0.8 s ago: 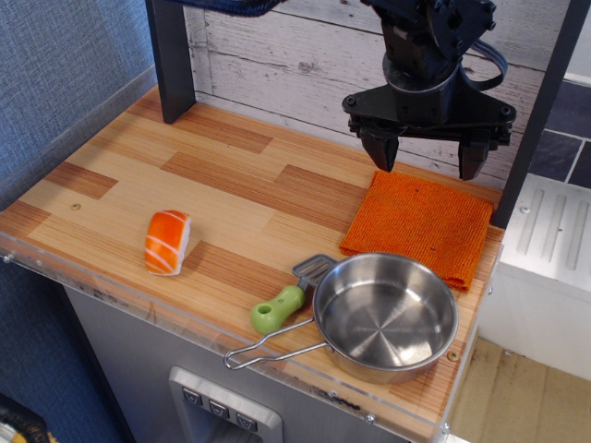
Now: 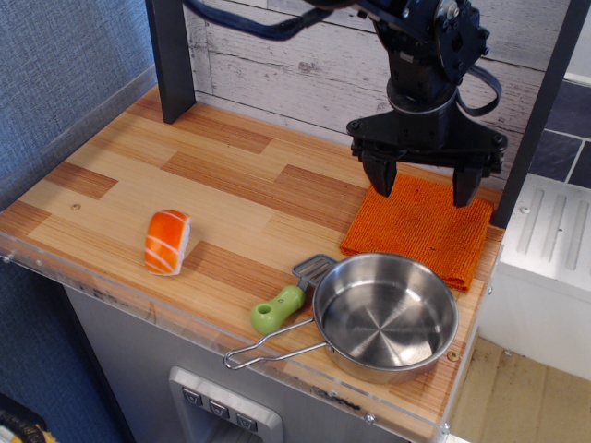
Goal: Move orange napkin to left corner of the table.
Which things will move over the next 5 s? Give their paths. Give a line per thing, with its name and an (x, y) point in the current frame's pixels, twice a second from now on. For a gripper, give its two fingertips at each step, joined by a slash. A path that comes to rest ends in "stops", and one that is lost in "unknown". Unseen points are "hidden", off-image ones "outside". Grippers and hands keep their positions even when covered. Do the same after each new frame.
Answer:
orange napkin: (419, 229) (419, 229) (419, 229) (419, 229) (419, 229) (392, 217) (302, 189) (217, 168) (202, 165) stops
black robot gripper: (385, 197)/(461, 207) (377, 205)/(448, 220) (368, 214)/(436, 233) (359, 227)/(425, 247) (360, 230)/(424, 250) (334, 219)/(395, 238) (246, 194)/(303, 207) (163, 174)/(219, 181) (156, 149)/(215, 154) (167, 113)/(231, 120) (174, 89)/(242, 96)

